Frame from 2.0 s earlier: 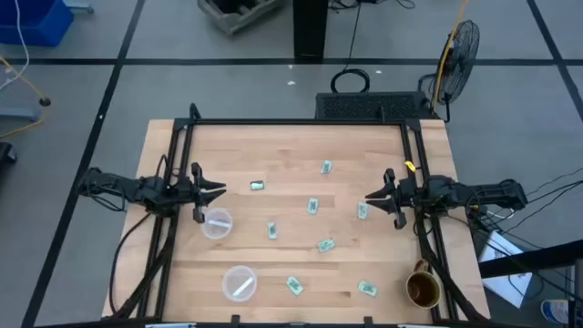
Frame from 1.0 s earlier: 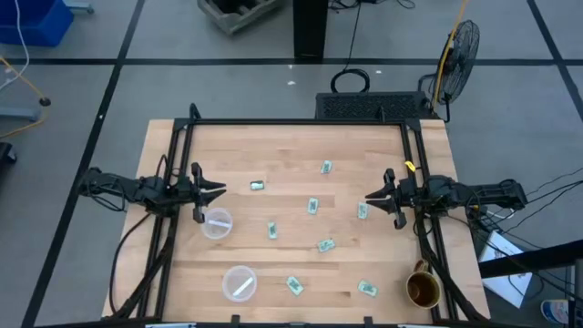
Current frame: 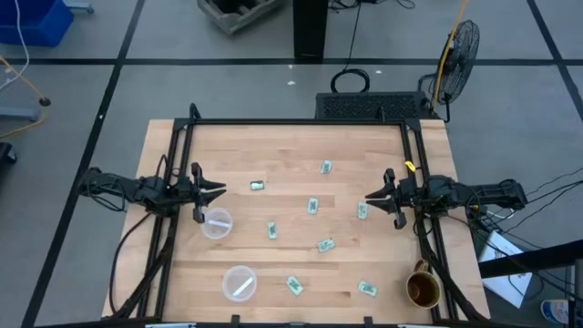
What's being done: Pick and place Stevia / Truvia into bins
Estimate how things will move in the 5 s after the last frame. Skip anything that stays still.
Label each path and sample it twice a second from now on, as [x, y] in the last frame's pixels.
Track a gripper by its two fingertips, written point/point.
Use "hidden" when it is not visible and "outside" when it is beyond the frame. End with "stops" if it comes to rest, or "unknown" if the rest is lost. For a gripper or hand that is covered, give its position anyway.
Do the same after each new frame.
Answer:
robot's left gripper: [226, 187]/[226, 191] [226, 187]/[226, 191] [226, 187]/[225, 191] [225, 186]/[225, 190] [223, 174]/[223, 177] [225, 168]/[227, 171] [230, 165]/[232, 169] [237, 164]/[238, 168] [243, 162]/[245, 166] stops
robot's right gripper: [366, 203]/[365, 200] [366, 203]/[365, 200] [366, 203]/[365, 200] [368, 200]/[367, 197] [370, 197]/[369, 193] [360, 189]/[361, 186] [344, 185]/[344, 182] [327, 183]/[328, 174] [323, 177]/[324, 169] [326, 172]/[327, 167] [325, 171]/[325, 170]

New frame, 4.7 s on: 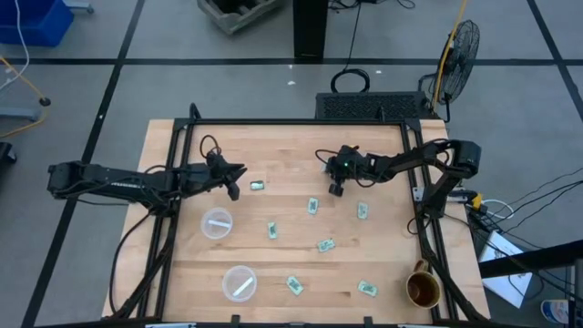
green and white sweetener packet: [327, 168] [320, 174] [306, 188] [300, 203] [296, 208] [297, 206] [297, 201] [297, 200] [297, 200] [296, 200] hidden
robot's left gripper: [245, 166]/[248, 169] [245, 165]/[248, 168] [246, 167]/[248, 170] [261, 183]/[262, 188] [285, 187]/[286, 192] [291, 194]/[291, 200] [291, 194]/[291, 205] [297, 194]/[296, 205] [296, 199]/[296, 202] [295, 198]/[295, 199] [258, 196]/[259, 196]
robot's right gripper: [326, 170]/[327, 169] [317, 175]/[317, 175] [302, 203]/[302, 203] [299, 209]/[299, 209] [299, 209]/[299, 209] [299, 208]/[299, 208] [298, 202]/[298, 202] [298, 202]/[298, 202] [298, 202]/[298, 202] [299, 203]/[298, 199] [302, 203]/[302, 196]

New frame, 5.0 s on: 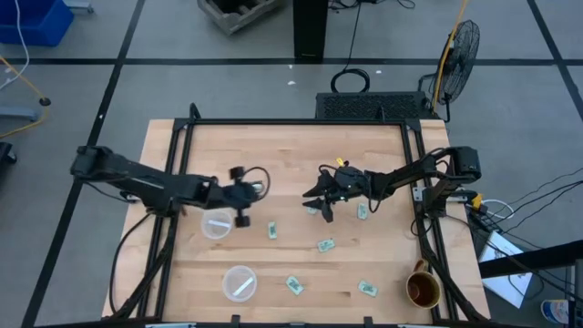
robot's left gripper: [258, 196]/[259, 196] [218, 220]/[218, 220] [213, 222]/[215, 225] [218, 221]/[219, 223] [234, 209]/[234, 210] [237, 202]/[237, 204] [237, 198]/[238, 200] [242, 198]/[243, 200] [247, 198]/[248, 200] [252, 198]/[253, 200] [254, 198]/[255, 200]
robot's right gripper: [302, 203]/[302, 196] [302, 203]/[302, 196] [302, 204]/[303, 196] [308, 208]/[308, 200] [314, 203]/[315, 195] [316, 202]/[318, 195] [315, 209]/[316, 203] [316, 207]/[317, 201] [316, 208]/[317, 202] [315, 210]/[315, 207] [312, 208]/[312, 207]

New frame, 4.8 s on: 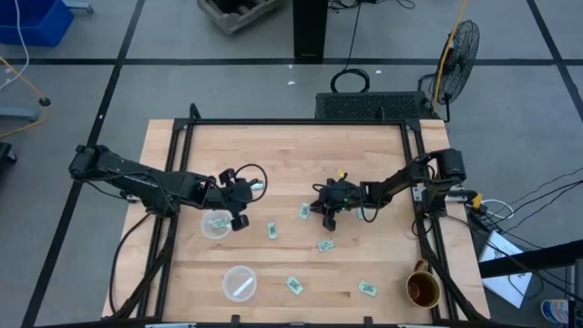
green and white sweetener packet: [304, 210] [304, 210] [304, 210] [303, 210] [302, 209] [298, 203] [296, 205] [297, 204] [297, 202] [295, 199] [285, 213]
robot's left gripper: [253, 198]/[254, 200] [257, 198]/[257, 200] [257, 198]/[257, 200] [257, 198]/[258, 200] [257, 197]/[257, 200] [260, 199]/[261, 201] [285, 205]/[285, 207] [291, 200]/[293, 206] [292, 195]/[294, 203] [292, 194]/[294, 200] [288, 209]/[288, 210]
robot's right gripper: [312, 210]/[313, 207] [310, 207]/[310, 207] [304, 211]/[305, 204] [305, 206]/[306, 199] [304, 208]/[305, 202] [298, 199]/[298, 197] [296, 199]/[296, 198] [297, 201]/[297, 199] [296, 196]/[296, 195] [295, 195]/[296, 193] [296, 194]/[297, 186]

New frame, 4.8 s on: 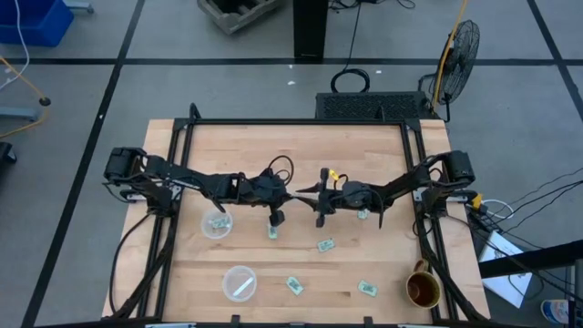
green and white sweetener packet: [294, 199] [271, 235] [249, 272] hidden hidden hidden [241, 283] stops
robot's left gripper: [293, 197]/[293, 198] [270, 229]/[270, 230] [243, 280]/[243, 281] [240, 284]/[240, 285] [242, 282]/[243, 287] [254, 283]/[254, 286] [268, 203]/[270, 208] [260, 189]/[262, 194] [252, 186]/[254, 191] stops
robot's right gripper: [295, 197]/[296, 192] [296, 194]/[298, 184] [296, 194]/[298, 184] [296, 194]/[298, 184] [297, 197]/[298, 186] [319, 216]/[317, 204] [340, 218]/[339, 207] [332, 211]/[331, 200] stops

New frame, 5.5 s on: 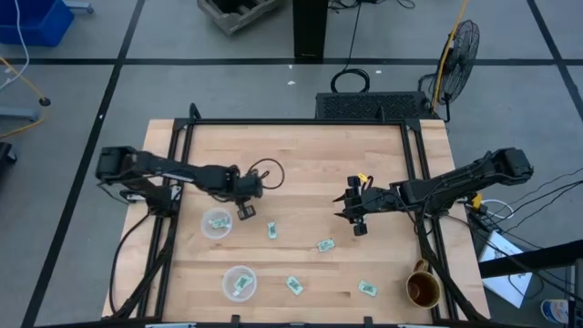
green and white sweetener packet: hidden hidden hidden hidden hidden hidden hidden [356, 210] [345, 210] [323, 208] [305, 207]
robot's left gripper: [247, 195]/[247, 195] [219, 228]/[219, 228] [212, 227]/[212, 228] [212, 225]/[213, 226] [213, 221]/[215, 225] [206, 230]/[210, 235] [231, 203]/[234, 209] [248, 184]/[251, 190] [261, 182]/[264, 188] [291, 193]/[293, 200] [300, 196]/[301, 203]
robot's right gripper: [334, 213]/[333, 202] [334, 213]/[333, 202] [334, 213]/[333, 202] [334, 213]/[334, 202] [335, 212]/[335, 201] [350, 206]/[352, 196] [359, 208]/[363, 199] [358, 209]/[360, 203] [341, 209]/[341, 209] [324, 201]/[324, 201] [302, 204]/[302, 204]

